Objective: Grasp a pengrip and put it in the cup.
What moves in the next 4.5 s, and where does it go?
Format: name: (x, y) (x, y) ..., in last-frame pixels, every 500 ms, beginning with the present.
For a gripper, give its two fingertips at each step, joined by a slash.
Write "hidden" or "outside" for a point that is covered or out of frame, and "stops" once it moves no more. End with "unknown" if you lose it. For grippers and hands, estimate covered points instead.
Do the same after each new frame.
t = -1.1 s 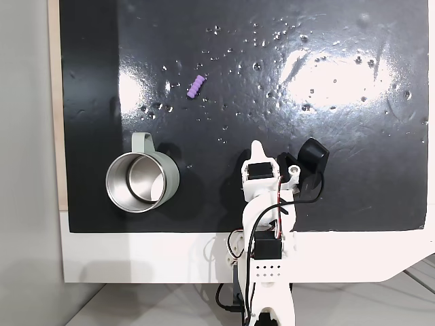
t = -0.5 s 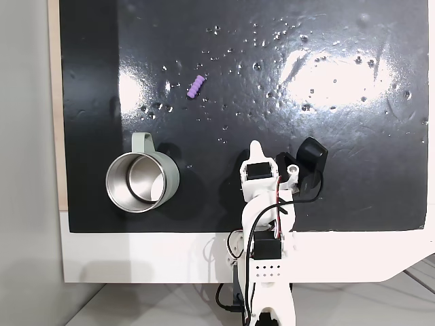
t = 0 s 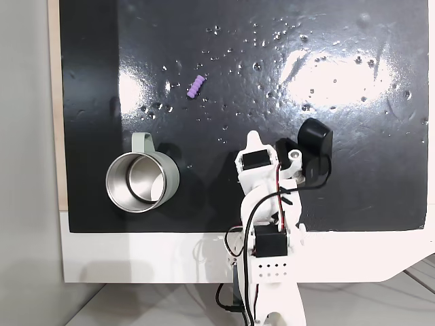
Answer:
gripper: (250, 131)/(250, 131) (244, 83)/(248, 82) (225, 71)/(245, 61) (204, 81)/(223, 66) (200, 87)/(214, 73) (192, 90)/(197, 82) (189, 93)/(190, 92) (157, 101)/(158, 100) (127, 156)/(128, 155) (116, 184)/(116, 183)

